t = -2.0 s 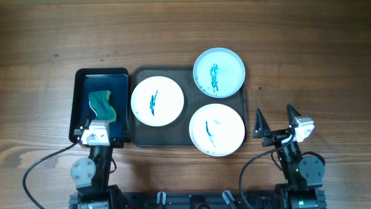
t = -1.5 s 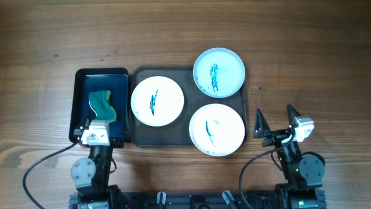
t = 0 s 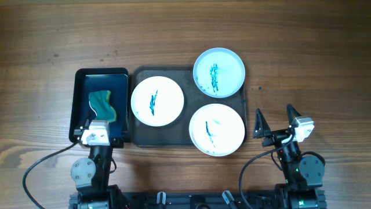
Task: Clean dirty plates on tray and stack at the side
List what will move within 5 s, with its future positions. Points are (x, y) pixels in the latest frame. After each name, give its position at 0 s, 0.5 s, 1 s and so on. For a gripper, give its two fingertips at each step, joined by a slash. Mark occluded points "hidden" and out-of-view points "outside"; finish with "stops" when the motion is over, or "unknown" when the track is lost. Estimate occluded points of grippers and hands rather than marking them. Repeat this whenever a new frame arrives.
robot's left gripper: (91, 111)/(123, 111) (91, 111)/(123, 111) (91, 110)/(123, 111) (92, 112)/(123, 111) (91, 111)/(121, 108) (85, 82)/(115, 76) (97, 82)/(124, 74) (76, 98)/(104, 83) (75, 101)/(103, 86) (89, 112)/(107, 102) (98, 106)/(109, 101)
robot's right gripper: (258, 109)/(287, 105) (258, 109)/(287, 105) (258, 109)/(287, 105) (258, 109)/(287, 105) (253, 111)/(278, 104) (245, 87)/(271, 83) (193, 77)/(217, 73) (176, 98)/(187, 96) (181, 98)/(186, 98) (181, 98)/(181, 98) (180, 98)/(181, 98)

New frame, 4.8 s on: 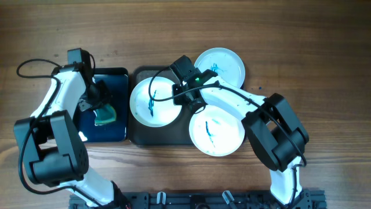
green sponge: (103, 109) (104, 114) (118, 110) (139, 101) (151, 102) (154, 108) (157, 107) (151, 105) (164, 103) (163, 105) (146, 96)
robot's left gripper: (99, 107)/(105, 103) (99, 112)/(110, 107) (104, 111)/(104, 111) (136, 86)/(136, 86) (149, 104)/(150, 104) (157, 102)/(157, 102) (158, 103)/(158, 103) (148, 99)/(148, 99) (165, 97)/(165, 97) (155, 106)/(155, 106) (145, 99)/(145, 99)

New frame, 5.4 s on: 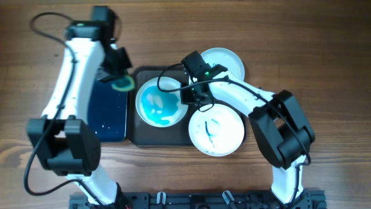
green sponge: (123, 83) (96, 84) (96, 84) (100, 80) (105, 76) (106, 75) (106, 75) (107, 76) (108, 76) stops
white plate: (162, 102) (176, 102) (168, 86) (219, 78) (270, 70) (277, 78) (273, 91) stops
white plate: (217, 129) (217, 129) (217, 129) (217, 129) (217, 129) (217, 129) (217, 129) (217, 129) (213, 131) (190, 131) (161, 112)
robot's left gripper: (120, 76)/(120, 76) (93, 77)/(93, 77) (93, 78)/(93, 78) (94, 78)/(94, 77) (103, 69)/(104, 69) (103, 69)/(104, 69) (103, 69)/(104, 69) (106, 69)/(106, 69) stops
robot's right gripper: (188, 100)/(188, 100) (196, 89)/(196, 89) (182, 80)/(182, 80) (184, 86)/(184, 85) (299, 74)/(299, 74) (298, 105)/(298, 106) (284, 104)/(291, 109) (239, 119)/(248, 120) (236, 129)/(244, 129) (214, 127)/(215, 127) (187, 113)/(190, 114)

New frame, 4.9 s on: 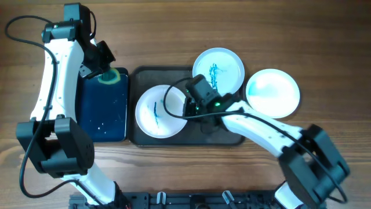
green sponge: (109, 76) (113, 80) (146, 106) (155, 120) (156, 113) (154, 113) (163, 114) (147, 113) (141, 107) (131, 94) (112, 88)
white plate: (162, 111) (158, 113) (155, 113) (155, 113) (157, 107) (156, 106) (156, 107) (155, 108) (154, 108) (157, 108) (166, 99)
robot's left gripper: (107, 69)/(107, 69) (107, 72)/(107, 72) (146, 100)/(146, 100) (162, 113)/(162, 113) (150, 112)/(150, 112) (142, 108)/(142, 108) (161, 105)/(161, 105) (158, 111)/(158, 111) (143, 104)/(143, 104) (129, 83)/(129, 83) (109, 80)/(110, 80)
robot's right gripper: (189, 112)/(189, 112) (179, 110)/(188, 110) (181, 110)/(181, 110) (181, 110)/(181, 110) (181, 109)/(182, 109) (182, 107)/(182, 107) (181, 108)/(181, 108) (180, 108)/(181, 108) (180, 108)/(180, 108) (180, 108)/(180, 108) (199, 93)/(200, 93)

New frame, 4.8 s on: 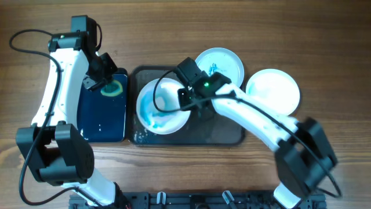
green sponge: (111, 88) (112, 87) (114, 86) (117, 86) (119, 86) (121, 86) (122, 85) (123, 85) (126, 84) (127, 83) (128, 81)
white plate: (163, 106) (170, 87) (183, 82) (200, 79) (233, 85) (266, 92) (272, 93) stops
pale blue plate: (219, 73) (219, 73) (219, 73) (219, 73) (219, 73) (219, 73) (219, 73) (217, 75) (187, 105) (179, 113) (176, 111)
robot's left gripper: (109, 82)/(109, 81) (109, 80)/(110, 80) (109, 79)/(110, 79) (117, 79)/(118, 79) (118, 79)/(118, 79) (118, 79)/(119, 79) (120, 78)/(120, 78) (121, 78)/(121, 78) (124, 77)/(124, 77) (125, 76)/(125, 76) (125, 73)/(125, 72)
robot's right gripper: (190, 100)/(191, 100) (189, 82)/(190, 82) (180, 95)/(180, 94) (255, 78)/(255, 78) (306, 100)/(307, 101) (277, 76)/(289, 83) (228, 90)/(233, 92) (231, 94)/(237, 96) (214, 109)/(216, 109) (194, 99)/(206, 91) (196, 99)/(198, 97)

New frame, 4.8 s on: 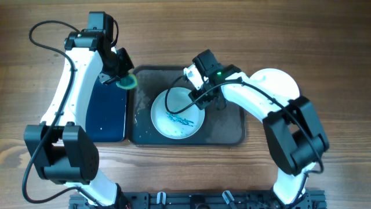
green sponge: (127, 81) (131, 80) (134, 80) (141, 81) (151, 99) (163, 112) (162, 112) (158, 109) (161, 105) (162, 103) (158, 109)
pale blue plate: (177, 113) (173, 108) (169, 102) (166, 98) (164, 102) stops
robot's left gripper: (125, 74)/(125, 74) (125, 70)/(125, 70) (132, 71)/(132, 71) (140, 73)/(140, 73) (153, 95)/(153, 95) (160, 106)/(160, 106) (150, 111)/(151, 111) (164, 93)/(164, 93) (159, 105)/(159, 105) (153, 99)/(154, 99) (167, 107)/(167, 107)
robot's right gripper: (195, 102)/(205, 93) (200, 103)/(200, 103) (191, 95)/(196, 95) (192, 99)/(192, 99) (189, 102)/(189, 102) stops

